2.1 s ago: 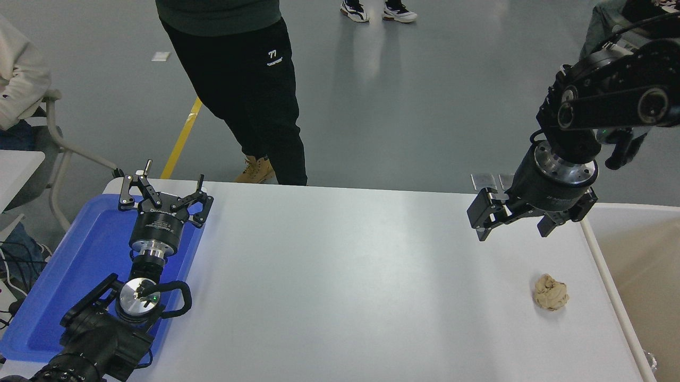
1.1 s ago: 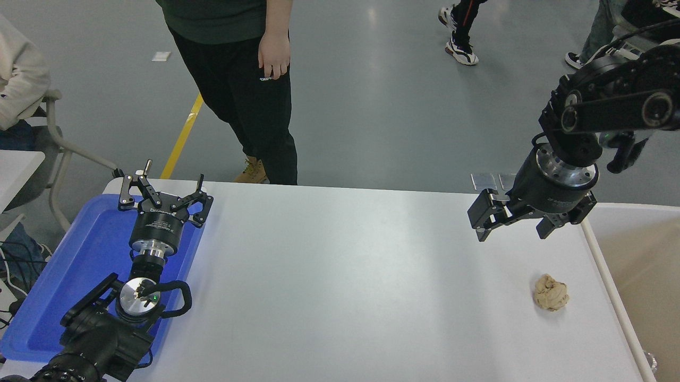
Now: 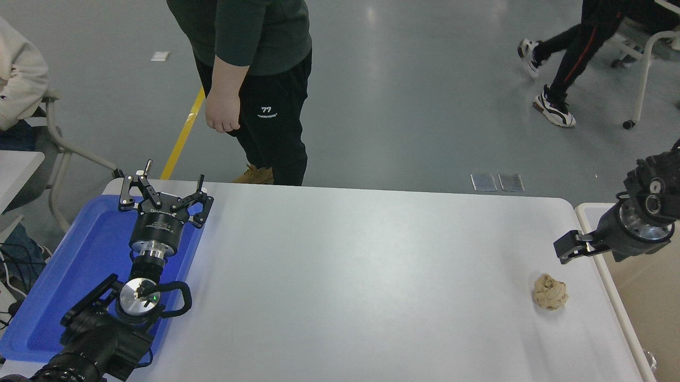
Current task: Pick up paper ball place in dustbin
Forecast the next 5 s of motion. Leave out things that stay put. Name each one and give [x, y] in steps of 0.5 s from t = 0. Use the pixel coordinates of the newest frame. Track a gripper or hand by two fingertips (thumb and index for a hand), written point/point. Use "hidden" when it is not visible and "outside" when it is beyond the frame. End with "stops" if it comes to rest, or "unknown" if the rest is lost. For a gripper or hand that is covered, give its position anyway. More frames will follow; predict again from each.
crumpled brown paper ball: [550, 293] [550, 293] [550, 293] [550, 293] [555, 296] [558, 296] [583, 269] [619, 228] [631, 218] [639, 211] hidden
right gripper: [561, 261]/[606, 258] [552, 276]/[581, 272] [533, 284]/[553, 276] [528, 291]/[546, 279] [537, 291]/[550, 283] [538, 289]/[554, 282] [565, 261]/[581, 256] [601, 219]/[617, 215] [615, 207]/[633, 203] [624, 198]/[642, 195] outside
human hand on the right: [208, 124]/[217, 132] [277, 129]/[281, 138] [296, 93]/[305, 102] [289, 57]/[297, 69] [310, 58]/[317, 67] [320, 70]/[326, 77] [303, 77]/[309, 88] [300, 78]/[304, 87] [299, 79]/[305, 90] [295, 83]/[301, 92] [287, 83]/[293, 93]

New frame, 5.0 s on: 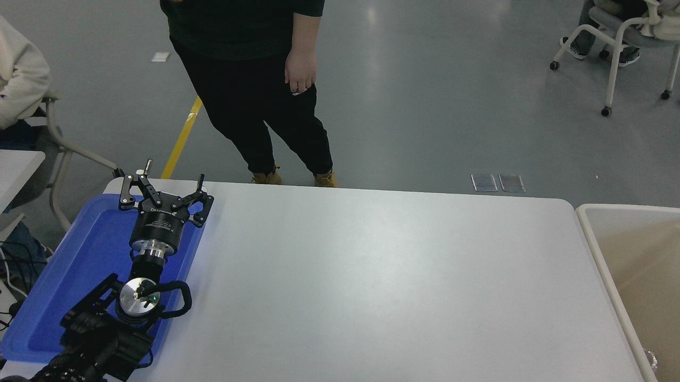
white paper cup: hidden hidden hidden [181, 1] [178, 1] [188, 1] [200, 1] hidden hidden hidden hidden
right gripper: outside outside outside [653, 296]/[668, 288] [628, 290]/[643, 283] [613, 271]/[627, 266] [602, 242]/[615, 239] [578, 189]/[589, 201] [559, 134]/[557, 176] [560, 126]/[533, 168] [545, 143]/[511, 180]
human hand on the right: [287, 83]/[293, 93] [271, 89]/[275, 98] [256, 92]/[260, 101] [296, 82]/[302, 89] [277, 78]/[283, 87] [280, 73]/[286, 82] [298, 61]/[304, 69] [330, 47]/[335, 55] [363, 46]/[367, 53] [359, 48]/[361, 57] [376, 54]/[376, 61]
human hand on the left: outside outside outside [167, 0]/[175, 3] [164, 0]/[172, 3] [176, 0]/[184, 3] [212, 0]/[222, 3] [251, 0]/[263, 2] outside outside outside

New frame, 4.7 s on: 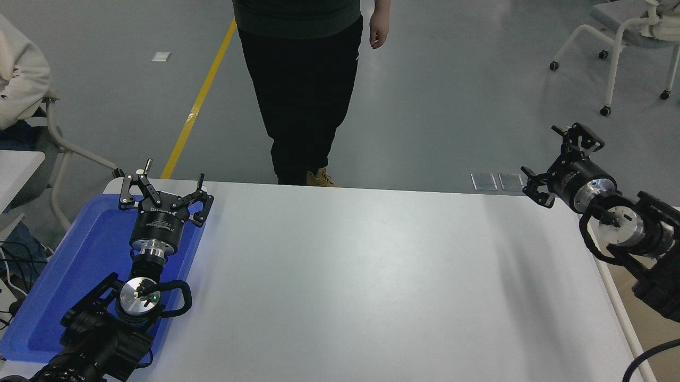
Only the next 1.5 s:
white paper cup: hidden [377, 1] [448, 8] [423, 15]
right gripper: [552, 127]/[523, 169] [542, 151]/[506, 185] [552, 169]/[512, 198] [554, 176]/[513, 205]
human hand on the right: [372, 41]/[373, 48] [378, 60]/[377, 67] [452, 65]/[450, 70] [472, 115]/[474, 125]
human hand on the left: outside [375, 0]/[389, 1] [446, 0]/[461, 2] [410, 3]/[429, 18]

